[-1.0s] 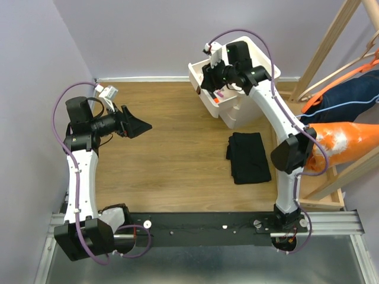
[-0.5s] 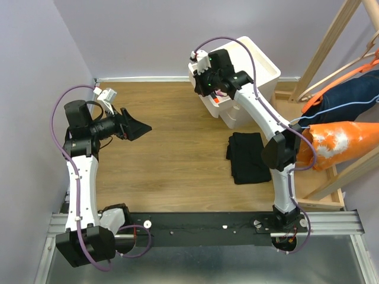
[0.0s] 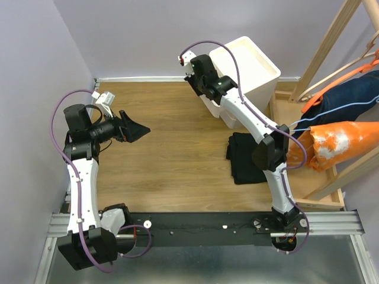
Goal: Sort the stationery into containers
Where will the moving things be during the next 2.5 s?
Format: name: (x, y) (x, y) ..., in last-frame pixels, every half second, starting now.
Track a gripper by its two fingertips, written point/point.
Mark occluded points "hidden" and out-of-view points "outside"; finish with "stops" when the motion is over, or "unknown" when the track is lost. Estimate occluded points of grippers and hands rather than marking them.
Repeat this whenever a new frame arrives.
white plastic drawer: (214, 90) (220, 86) (226, 81) stops
robot's left gripper: (139, 126)/(150, 128) (140, 127)/(150, 129) (140, 129)/(151, 131) (140, 129)/(151, 131) (122, 117)/(138, 117) (122, 110)/(139, 109)
robot's right gripper: (198, 85)/(198, 85) (204, 83)/(204, 83) (217, 78)/(217, 78) (212, 83)/(216, 80) (202, 96)/(221, 89) (232, 108)/(253, 102)

